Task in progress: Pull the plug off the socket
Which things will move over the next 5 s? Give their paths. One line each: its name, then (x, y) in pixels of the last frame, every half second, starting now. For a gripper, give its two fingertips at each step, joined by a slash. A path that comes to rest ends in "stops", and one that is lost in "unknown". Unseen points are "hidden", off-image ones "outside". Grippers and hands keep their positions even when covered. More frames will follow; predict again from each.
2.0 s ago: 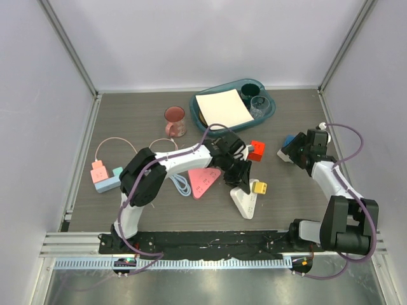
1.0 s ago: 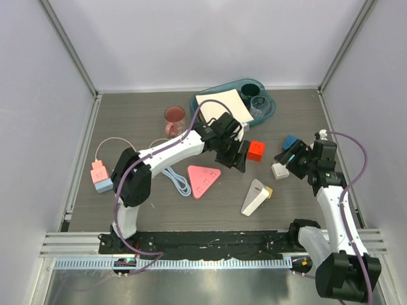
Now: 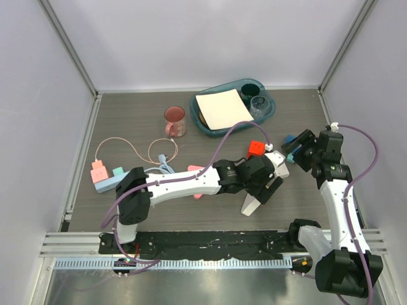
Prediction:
white triangular socket: (256, 196) (255, 194) (255, 189) (253, 183) (247, 183) (245, 184) stops
yellow plug: hidden hidden hidden (266, 174) (256, 169) (252, 168) stops
robot's left gripper: (252, 180)/(269, 194) (259, 185)/(269, 194) (255, 178)/(263, 183) (247, 169)/(254, 172) (226, 172)/(240, 177) (232, 167)/(244, 170) (227, 173)/(238, 177) (225, 174)/(235, 178) (236, 174)/(238, 174) (239, 183)/(240, 183) (242, 186)/(242, 186)
robot's right gripper: (283, 146)/(294, 157) (286, 145)/(296, 157) (281, 149)/(291, 159) (276, 156)/(286, 166) (274, 163)/(283, 172) (262, 161)/(273, 167) (250, 163)/(263, 168) (248, 164)/(256, 167) stops

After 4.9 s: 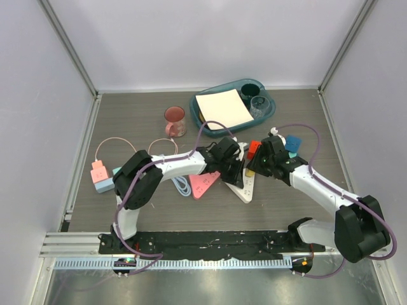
white triangular socket: (243, 184) (244, 184) (243, 183) (240, 183) (240, 182) (240, 182) (238, 181) (236, 180) (234, 179) stops
yellow plug: (251, 171) (252, 170) (250, 169) (248, 170) (249, 169) (249, 159) (254, 160) (261, 166) (265, 170) hidden (265, 170)
robot's left gripper: (241, 186)/(242, 186) (242, 186)/(243, 186) (241, 184)/(246, 185) (238, 180)/(240, 180) (239, 176)/(239, 176) (240, 173)/(241, 173) (229, 169)/(242, 172) (188, 153)/(210, 155) (149, 161)/(173, 162) (143, 159)/(168, 158) (140, 158)/(165, 156)
robot's right gripper: (248, 167)/(254, 169) (249, 167)/(255, 169) (249, 166)/(255, 168) (246, 166)/(252, 168) (247, 167)/(253, 169) (245, 152)/(250, 154) (266, 148)/(271, 151) (261, 146)/(274, 152) (241, 150)/(255, 154) (227, 187)/(240, 189) (225, 180)/(238, 181)

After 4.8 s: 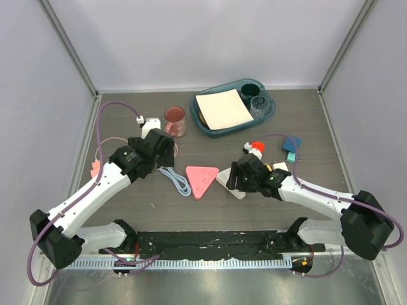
white triangular socket: (234, 179) (230, 172) (227, 165) (224, 159) stops
pink triangular socket: (201, 179) (199, 177) (197, 174) stops
light blue power strip: hidden hidden hidden (116, 181) (117, 181) (120, 179) (129, 172) (133, 174) (133, 173) (133, 173) (136, 169)
pink cube adapter with plug: (99, 172) (99, 172) (99, 172) (99, 172) (99, 172) hidden (129, 152) (132, 155) (131, 156) (129, 156) (137, 150)
thin pink cable: (140, 149) (140, 149) (140, 149) (140, 149) (140, 149) (145, 150) (159, 156) (161, 159) (161, 159) (161, 159) (166, 158)
light blue coiled cord: (172, 176) (172, 176) (172, 176) (172, 176) (172, 176) (174, 180) (182, 193) (183, 196) stops
robot's left gripper: (142, 158)/(167, 157) (139, 157)/(164, 155) (138, 160)/(162, 156) (122, 176)/(135, 160) (120, 181)/(127, 162) (127, 182)/(129, 177) (140, 181)/(144, 175) (143, 186)/(151, 172) (107, 172)/(114, 155) (105, 181)/(110, 165) (123, 179)/(129, 166)
robot's right gripper: (227, 185)/(240, 186) (217, 167)/(230, 168) (217, 155)/(230, 155) (217, 146)/(231, 145) (223, 154)/(237, 153) (222, 157)/(235, 156) (204, 164)/(217, 161) (173, 167)/(186, 164) (147, 169)/(160, 165) (147, 184)/(158, 175) (150, 185)/(152, 183)

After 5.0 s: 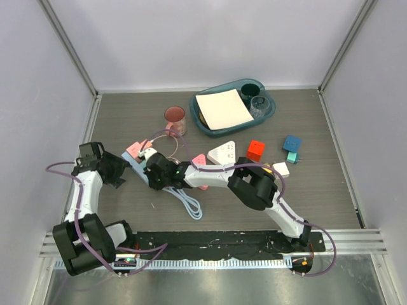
pink triangular socket: (196, 172) (199, 172) (202, 175) (203, 175) stops
light blue power strip: (137, 169) (141, 175) (144, 181) (147, 181) (150, 180) (150, 180) stops
pink cube adapter with plug: (138, 150) (139, 154) (134, 164) (133, 167) (133, 168) (134, 169) stops
thin pink cable: (167, 158) (167, 160) (163, 163) (163, 165) (163, 166) (164, 167) (164, 168) (164, 169) (164, 169) stops
light blue coiled cord: (183, 198) (192, 203) (194, 206) (195, 206) (196, 206) stops
robot's left gripper: (124, 180)/(129, 166) (111, 169)/(118, 155) (113, 160)/(121, 147) (122, 161)/(134, 151) (115, 170)/(124, 155) (119, 174)/(124, 154) (122, 175)/(126, 153) (117, 168)/(120, 146) (128, 176)/(132, 156) (130, 173)/(133, 160) (131, 171)/(133, 161)
robot's right gripper: (152, 184)/(153, 184) (159, 187)/(160, 187) (165, 187)/(165, 187) (169, 186)/(169, 185) (170, 185)/(170, 185) (170, 185)/(170, 184) (171, 185)/(170, 184) (171, 186)/(171, 185) (171, 185)/(171, 185) (173, 188)/(172, 182) (175, 191)/(178, 182)

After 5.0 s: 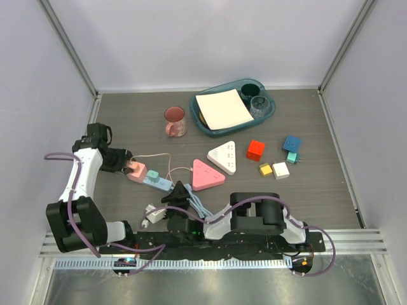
pink cube adapter with plug: (136, 171) (136, 171) (137, 171) (138, 172) (139, 170) (139, 168) (139, 166) (140, 164) (140, 161) (142, 150) (147, 146)
robot's left gripper: (131, 170)/(133, 162) (132, 170)/(134, 162) (134, 169)/(136, 161) (136, 169)/(138, 161) (136, 168)/(138, 160) (137, 165)/(139, 158) (137, 164)/(140, 157) (135, 162)/(138, 155) (138, 161)/(142, 155) (134, 147)/(138, 142) (140, 145)/(145, 140)
robot's right gripper: (174, 191)/(177, 182) (171, 191)/(178, 179) (154, 181)/(162, 170) (151, 180)/(156, 171) (153, 179)/(157, 173) (154, 178)/(158, 173) (153, 177)/(158, 172) (152, 177)/(157, 173) (152, 177)/(156, 173) (156, 189)/(166, 178) (154, 182)/(164, 167)

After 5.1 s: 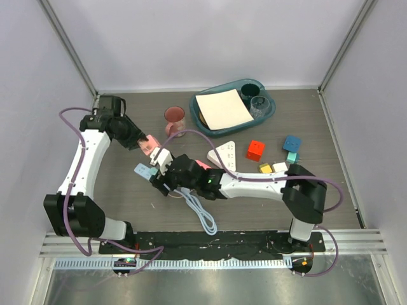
pink cube adapter with plug: (148, 145) (163, 145) (172, 149) (178, 148) (178, 148) (178, 148) (180, 147) (182, 146) (185, 147) (184, 150) (184, 151)
thin pink cable: (170, 172) (173, 174) (174, 175) (175, 175) (176, 176) (176, 177) stops
robot's left gripper: (142, 144)/(147, 139) (153, 142)/(158, 137) (162, 148)/(165, 143) (168, 149)/(171, 144) (168, 153)/(171, 148) (170, 154)/(173, 149) (173, 154)/(176, 149) (177, 155)/(179, 150) (178, 156)/(181, 151) (178, 158)/(181, 153) (179, 160)/(184, 151)
robot's right gripper: (153, 184)/(162, 169) (181, 173)/(193, 159) (190, 164)/(201, 151) (178, 171)/(186, 155) (177, 163)/(185, 150) (184, 167)/(193, 153) (187, 166)/(196, 151) (184, 161)/(192, 146) (184, 157)/(193, 143) (183, 156)/(191, 144) (184, 158)/(191, 146)

